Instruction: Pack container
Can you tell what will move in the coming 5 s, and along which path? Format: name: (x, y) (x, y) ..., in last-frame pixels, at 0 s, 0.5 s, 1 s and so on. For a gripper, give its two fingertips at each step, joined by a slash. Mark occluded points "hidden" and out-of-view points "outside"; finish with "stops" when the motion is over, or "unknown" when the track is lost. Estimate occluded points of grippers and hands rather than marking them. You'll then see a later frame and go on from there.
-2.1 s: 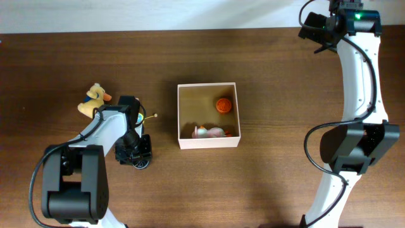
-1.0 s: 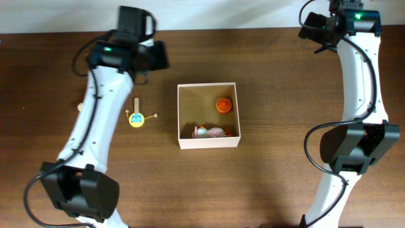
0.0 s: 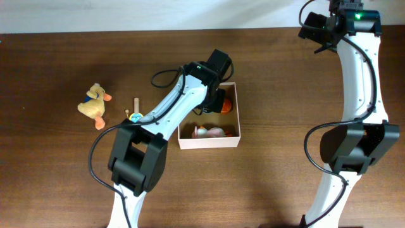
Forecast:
robot's left gripper: (201, 104)/(216, 107) (204, 99)/(219, 102) (201, 100)/(215, 103) (197, 101)/(218, 106) (195, 98)/(217, 103) (183, 70)/(209, 75) (116, 78)/(142, 77) (125, 108)/(149, 107) (130, 114)/(150, 112) (133, 109)/(149, 108) (132, 113)/(148, 112)

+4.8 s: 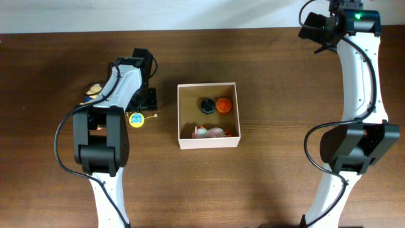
yellow and blue rattle drum: (137, 116) (138, 117) (138, 117) (137, 118) (136, 118) (150, 107) (168, 93) (182, 89) (189, 99) (195, 110) (196, 113)
robot's left gripper: (133, 113)/(149, 112) (129, 112)/(144, 110) (131, 112)/(139, 111) (132, 113)/(137, 113) (133, 116)/(137, 116) (131, 99)/(135, 98) (153, 66)/(157, 66) (190, 80)/(195, 81) (194, 93)/(198, 93) (194, 109)/(198, 109) (194, 103)/(198, 103)

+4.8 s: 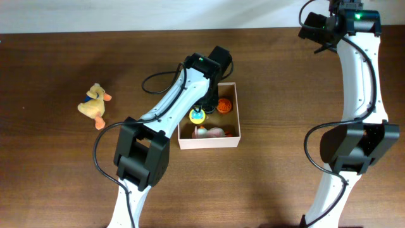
yellow and blue rattle drum: (197, 113) (193, 114) (189, 116) (187, 117) (187, 117) (187, 117) hidden hidden hidden hidden (192, 115)
robot's left gripper: (195, 105)/(199, 105) (189, 106)/(193, 106) (178, 106)/(197, 105) (179, 106)/(197, 106) (182, 98)/(201, 98) (195, 101)/(214, 103) (203, 104)/(222, 108) (208, 107)/(226, 111) (213, 110)/(232, 115) (210, 92)/(230, 97) (144, 65)/(169, 64)

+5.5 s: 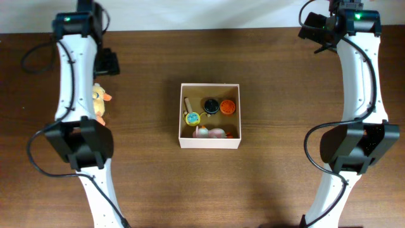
yellow plush duck: (94, 106) (94, 106) (94, 106) (94, 106) (94, 106) (97, 99) (124, 77) (176, 69) (201, 92) (209, 113) (216, 124)
robot's left gripper: (81, 80)/(110, 77) (87, 95)/(112, 94) (83, 96)/(103, 95) (89, 95)/(100, 94) (92, 95)/(98, 95) (96, 98)/(96, 98) (116, 55)/(116, 55) (184, 64)/(184, 64) (202, 79)/(202, 79) (218, 107)/(218, 107) (215, 123)/(216, 124)

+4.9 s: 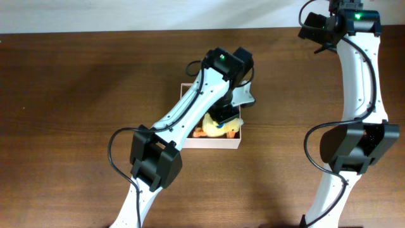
yellow plush duck: (218, 125) (207, 119) (208, 117) (209, 114) (208, 103) (209, 104) (209, 108) (211, 118) stops
robot's left gripper: (219, 122)/(219, 122) (202, 110)/(202, 110) (199, 101)/(200, 102) (209, 104)/(209, 104) (209, 87)/(209, 87) (211, 92)/(211, 92) (211, 99)/(211, 99) (209, 109)/(212, 115) (207, 98)/(219, 122) (214, 90)/(226, 114) (217, 109)/(217, 109)

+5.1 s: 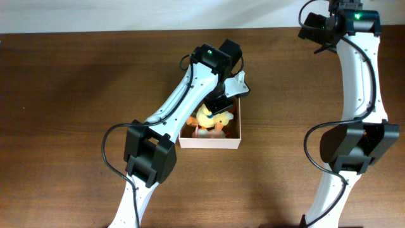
robot's left gripper: (218, 111)/(218, 111) (222, 112)/(222, 112) (221, 119)/(221, 119) (222, 118)/(222, 118) (228, 99)/(228, 99) (185, 50)/(196, 57) (104, 60)/(123, 62) (98, 61)/(131, 64) (99, 60)/(132, 64) (93, 34)/(129, 38) (48, 24)/(96, 24)

